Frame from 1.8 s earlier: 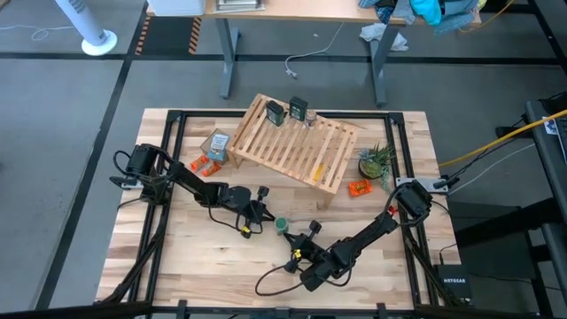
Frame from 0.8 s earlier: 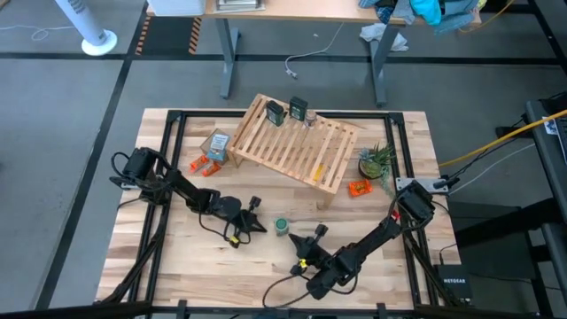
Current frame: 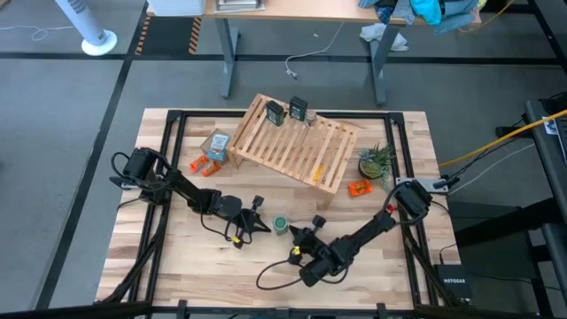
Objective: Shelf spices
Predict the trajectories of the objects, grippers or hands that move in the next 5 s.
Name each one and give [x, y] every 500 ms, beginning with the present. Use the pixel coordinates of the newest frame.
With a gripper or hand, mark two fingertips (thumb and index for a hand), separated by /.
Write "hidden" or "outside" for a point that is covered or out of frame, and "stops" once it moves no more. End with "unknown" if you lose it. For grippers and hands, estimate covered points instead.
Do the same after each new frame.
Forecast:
green-lidded spice jar: [281, 226] [281, 227] [278, 225] [278, 225] [278, 225] [278, 225] [278, 225] [279, 222] [279, 219] [282, 210] [287, 197]
robot's left gripper: [271, 231]/[271, 231] [274, 225]/[274, 225] [276, 216]/[276, 216] [272, 213]/[272, 213] [264, 235]/[264, 235] [275, 238]/[275, 238] [275, 235]/[275, 235] [276, 230]/[276, 230] [275, 227]/[275, 227] [275, 219]/[275, 219] [276, 211]/[276, 211]
robot's right gripper: [290, 225]/[290, 225] [285, 230]/[285, 229] [279, 234]/[279, 234] [281, 238]/[281, 238] [288, 231]/[288, 231] [292, 226]/[292, 226] [290, 226]/[290, 226] [286, 228]/[286, 228] [284, 229]/[284, 229] stops

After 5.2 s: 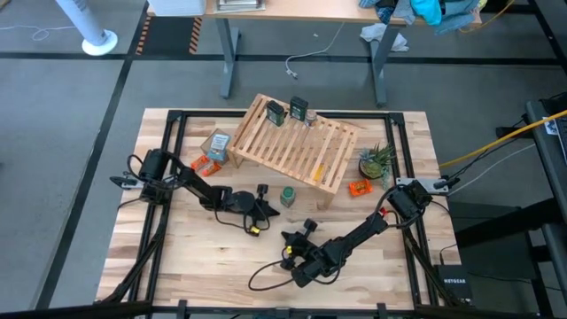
human hand: outside outside outside outside outside outside outside [172, 309]/[184, 304] [177, 304]/[191, 298] [187, 295]/[202, 289] [195, 288]/[211, 281]
robot's left gripper: [275, 219]/[275, 219] [260, 239]/[260, 239] [257, 249]/[254, 253] [270, 226]/[265, 235] [244, 171]/[242, 181] [236, 142]/[236, 151] [247, 123]/[248, 131] [249, 108]/[250, 117] [253, 100]/[254, 108] [261, 98]/[261, 106] [261, 98]/[261, 106]
robot's right gripper: [282, 232]/[282, 232] [279, 239]/[279, 238] [267, 242]/[268, 241] [291, 231]/[292, 229] [314, 237]/[315, 236] [313, 238]/[314, 237] [313, 238]/[314, 237] [313, 238]/[314, 237] [313, 238]/[314, 237] [313, 238]/[314, 237] [316, 243]/[316, 241]

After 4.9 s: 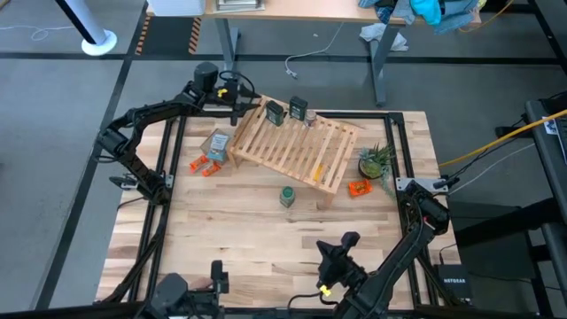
human hand: [194, 288]/[211, 281] [198, 288]/[213, 282] [201, 289]/[216, 283] [202, 289]/[216, 283] [206, 293]/[220, 287] [208, 292]/[222, 284] [210, 290]/[223, 282] [210, 291]/[223, 281] [212, 291]/[225, 280] [215, 290]/[228, 278] [220, 289]/[234, 275]
robot's left gripper: [261, 98]/[261, 106] [260, 99]/[260, 106] [263, 101]/[264, 109] [263, 101]/[264, 109] [263, 102]/[264, 109] [264, 109]/[263, 115] [264, 109]/[263, 116] [263, 107]/[263, 113] [264, 107]/[264, 114] [266, 106]/[266, 120] [269, 102]/[269, 119]
robot's right gripper: [317, 242]/[318, 241] [315, 243]/[316, 241] [314, 236]/[315, 235] [311, 245]/[311, 244] [308, 253]/[308, 252] [286, 276]/[286, 275] [273, 288]/[273, 287] stops

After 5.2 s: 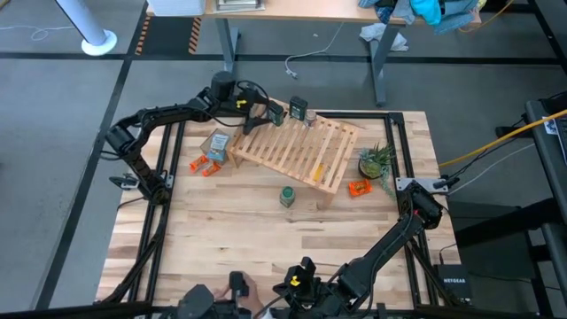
dark green spice tin: [275, 113] [275, 113] [277, 115] [272, 122] [252, 149] [237, 168] [236, 188] [236, 195] [242, 199] [248, 198] [254, 201]
human hand: [223, 288]/[237, 274] [228, 292]/[241, 278] [231, 299]/[241, 289] [221, 311]/[234, 304] outside outside outside outside outside outside outside
robot's left gripper: [273, 104]/[273, 121] [276, 108]/[275, 124] [276, 115]/[275, 122] [271, 122]/[270, 127] [251, 147]/[250, 153] [238, 167]/[237, 173] [237, 189]/[236, 195] [236, 193]/[236, 199] [242, 198]/[241, 204] [249, 196]/[248, 202] [256, 201]/[254, 207]
robot's right gripper: [273, 288]/[273, 287] [273, 288]/[273, 287] [273, 288]/[273, 287] [273, 288]/[273, 287] [275, 296]/[276, 295] [282, 309]/[283, 308] [286, 317]/[287, 316] outside [301, 315]/[301, 314] [309, 309]/[309, 308] [309, 309]/[308, 308]

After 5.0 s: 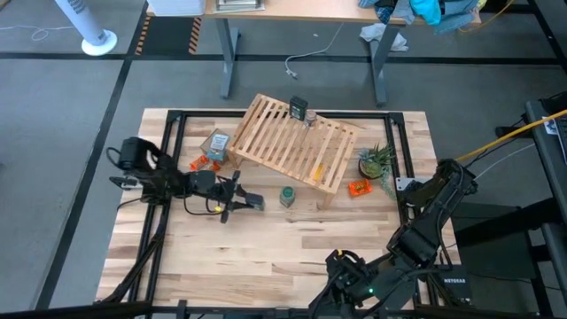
dark green spice tin: [254, 201] [262, 201] [264, 206] [264, 212] [263, 216] [263, 220] stops
robot's left gripper: [256, 201]/[254, 207] [264, 200]/[262, 206] [267, 206]/[264, 213] [266, 212]/[262, 219] [265, 215]/[261, 222] [264, 219]/[260, 228] [267, 219]/[262, 228] [266, 217]/[262, 226] [268, 214]/[262, 229] [267, 215]/[260, 236] [262, 215]/[255, 237]

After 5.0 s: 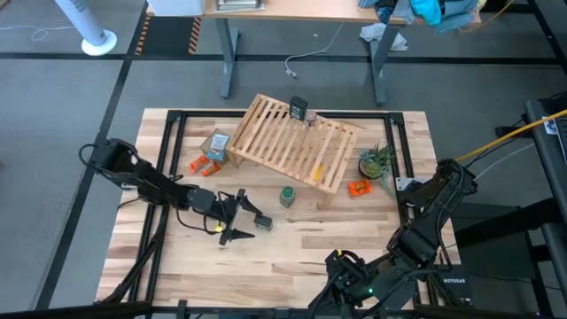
robot's left gripper: [262, 215]/[255, 237] [260, 215]/[253, 237] [260, 215]/[253, 237] [262, 209]/[255, 232] [254, 188]/[248, 212] [252, 162]/[245, 187] [248, 143]/[243, 166] [252, 132]/[247, 155] stops
robot's right gripper: [308, 310]/[308, 308] [308, 309]/[308, 308] [307, 303]/[306, 301] [292, 240]/[292, 238] [345, 230]/[346, 228] [350, 206]/[351, 205] [354, 174]/[355, 173] [364, 149]/[365, 149] [373, 136]/[374, 135] [359, 147]/[360, 146] [324, 187]/[325, 185]

